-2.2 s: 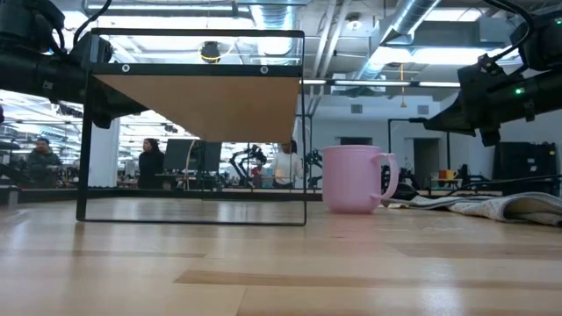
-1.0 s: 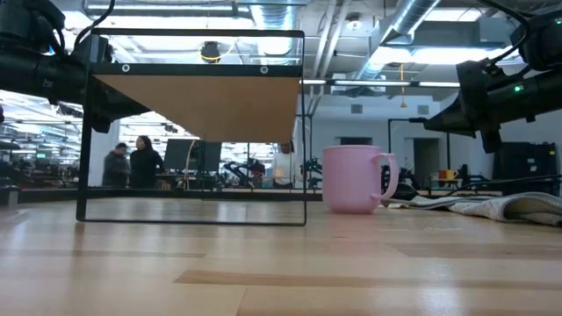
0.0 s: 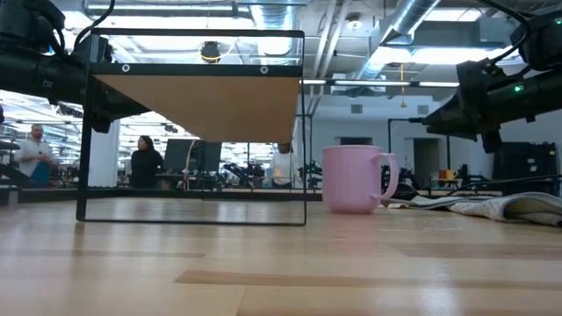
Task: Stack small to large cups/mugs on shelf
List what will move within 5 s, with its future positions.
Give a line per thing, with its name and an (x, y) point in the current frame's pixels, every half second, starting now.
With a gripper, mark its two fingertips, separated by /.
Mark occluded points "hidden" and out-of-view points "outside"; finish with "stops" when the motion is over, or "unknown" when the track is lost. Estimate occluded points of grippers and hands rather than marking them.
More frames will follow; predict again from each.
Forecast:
robot's left gripper: (159, 108)/(160, 101) (158, 34)/(156, 24) (175, 12)/(171, 2) (169, 39)/(165, 30) (125, 75)/(122, 67) (120, 86)/(117, 77) (120, 86)/(117, 77) (117, 91)/(114, 83) (113, 96)/(110, 89) stops
robot's right gripper: (422, 123)/(427, 132) (421, 121)/(428, 134) (421, 122)/(428, 134) (423, 70)/(421, 86) (434, 51)/(429, 66) (441, 32)/(436, 43) (517, 83)/(512, 94) outside/(551, 113) outside outside outside

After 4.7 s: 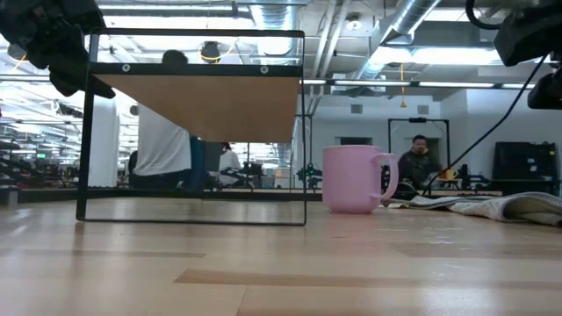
gray faceted mug: hidden hidden hidden (545, 132) (485, 100) (428, 75) (379, 77) (330, 79) (301, 66) (299, 42) (303, 24)
robot's right gripper: outside outside outside (559, 137)/(556, 139) (475, 94)/(474, 96) (410, 79)/(409, 81) (326, 68)/(326, 69) (304, 94)/(305, 95) (308, 64)/(308, 66) (296, 48)/(296, 50) (314, 30)/(314, 33)

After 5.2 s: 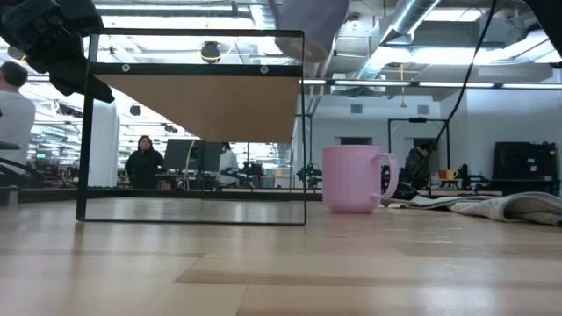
gray faceted mug: (307, 16) (308, 11) (310, 4) hidden (334, 0) (297, 0) (185, 18) hidden (439, 0) (447, 24) (416, 54)
wooden shelf with black metal frame: (197, 123) (197, 123) (197, 123) (197, 123) (197, 123) (197, 123) (193, 118) (191, 109) stops
robot's left gripper: (112, 101)/(109, 96) (113, 100)/(110, 94) (115, 98)/(111, 92) (116, 97)/(112, 91) (140, 50)/(136, 40) (140, 51)/(135, 41) (133, 47)/(125, 36) (128, 44)/(119, 33) (128, 44)/(118, 32) stops
robot's right gripper: (316, 22)/(316, 25) (316, 20)/(316, 23) (319, 9)/(319, 12) outside outside outside (252, 20)/(254, 28) outside outside outside (407, 45)/(407, 53)

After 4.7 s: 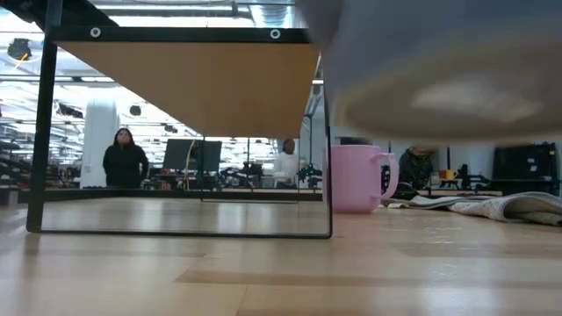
gray faceted mug: (452, 39) (391, 63) (330, 86) (270, 110) (274, 112) (265, 57) (279, 104) (278, 127) (276, 140) stops
wooden shelf with black metal frame: (190, 105) (188, 112) (187, 119) (186, 126) (193, 131) stops
robot's left gripper: (127, 43)/(116, 31) (125, 42)/(115, 30) (125, 44)/(114, 33) (122, 51)/(111, 39) (122, 51)/(112, 40) (122, 50)/(111, 39) (122, 50)/(112, 39) (123, 51)/(112, 40) (123, 51)/(112, 40) (124, 15)/(111, 2) outside
robot's right gripper: (462, 2)/(460, 12) (391, 78)/(391, 85) (319, 108)/(321, 113) (301, 131)/(303, 134) (309, 130)/(311, 133) (308, 72)/(310, 78) (330, 121)/(332, 124) (325, 138)/(328, 140) (292, 114)/(319, 142) (294, 53)/(320, 96) outside

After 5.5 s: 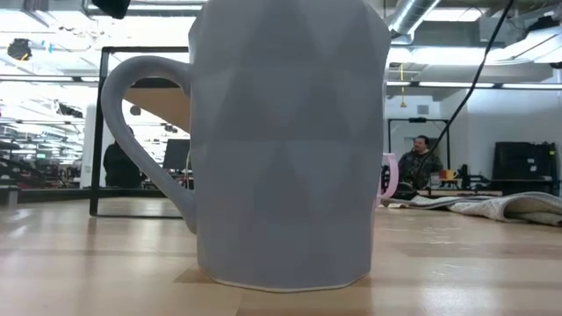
robot's left gripper: outside outside outside outside outside outside outside outside (276, 30)/outside (275, 34)/outside (274, 75)/(277, 44)
robot's right gripper: outside (385, 19)/(386, 20) (425, 65)/(425, 66) (440, 73)/(439, 75) (433, 85)/(433, 87) (433, 85)/(433, 87) (433, 86)/(433, 87) (438, 88)/(438, 89) (439, 88)/(439, 89) (438, 87)/(438, 88) (436, 83)/(436, 85)

